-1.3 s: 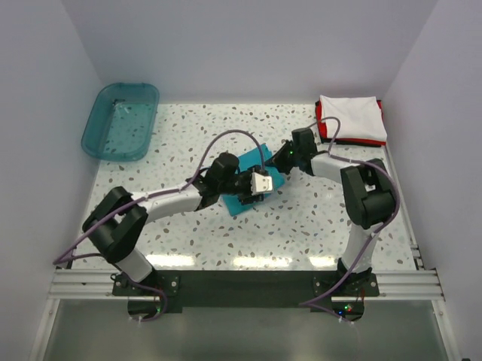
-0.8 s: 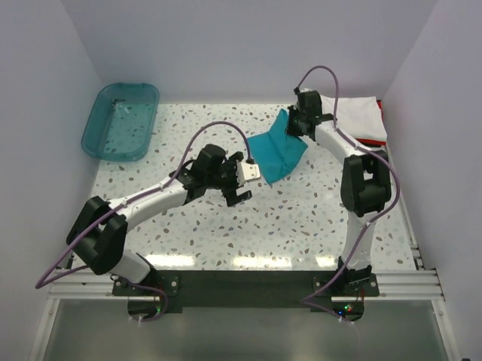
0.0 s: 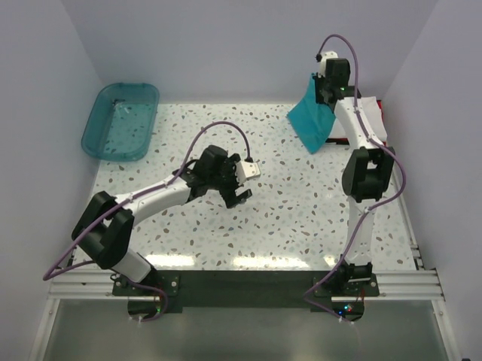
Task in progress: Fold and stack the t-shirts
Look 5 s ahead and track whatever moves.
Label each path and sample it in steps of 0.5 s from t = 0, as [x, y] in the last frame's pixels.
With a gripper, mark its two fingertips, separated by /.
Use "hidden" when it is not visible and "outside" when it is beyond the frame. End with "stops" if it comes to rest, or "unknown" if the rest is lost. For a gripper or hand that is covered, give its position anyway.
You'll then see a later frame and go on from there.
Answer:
folded teal t-shirt: [312, 118] [321, 108] [329, 104] [333, 101] [340, 102] [341, 106] [344, 110] [345, 112] [347, 114] [349, 115] [350, 116]
robot's right gripper: [320, 96]/[320, 96] [325, 90]/[326, 90] [336, 82]/[336, 82] [344, 78]/[344, 78] [355, 80]/[355, 80] [361, 87]/[361, 87] [365, 95]/[366, 95] [369, 99]/[369, 99] [365, 109]/[376, 107] [366, 105]/[391, 99] [373, 94]/[386, 92]

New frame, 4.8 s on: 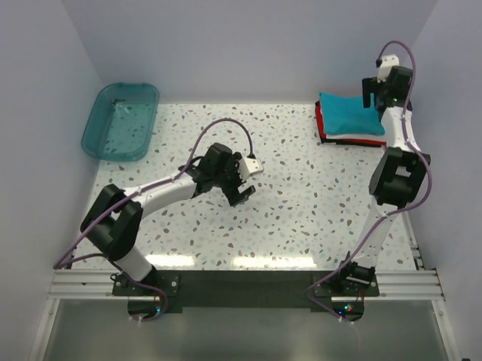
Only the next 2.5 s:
robot's left gripper: [239, 176]/[247, 199] [238, 177]/[248, 199] [238, 177]/[247, 199] [239, 174]/[248, 195] [234, 167]/[247, 186] [203, 150]/[221, 161]
robot's right gripper: [370, 99]/[396, 94] [374, 100]/[376, 100] [372, 118]/[373, 118] [374, 115]/[391, 114] [369, 100]/[396, 100] [329, 141]/[354, 134]

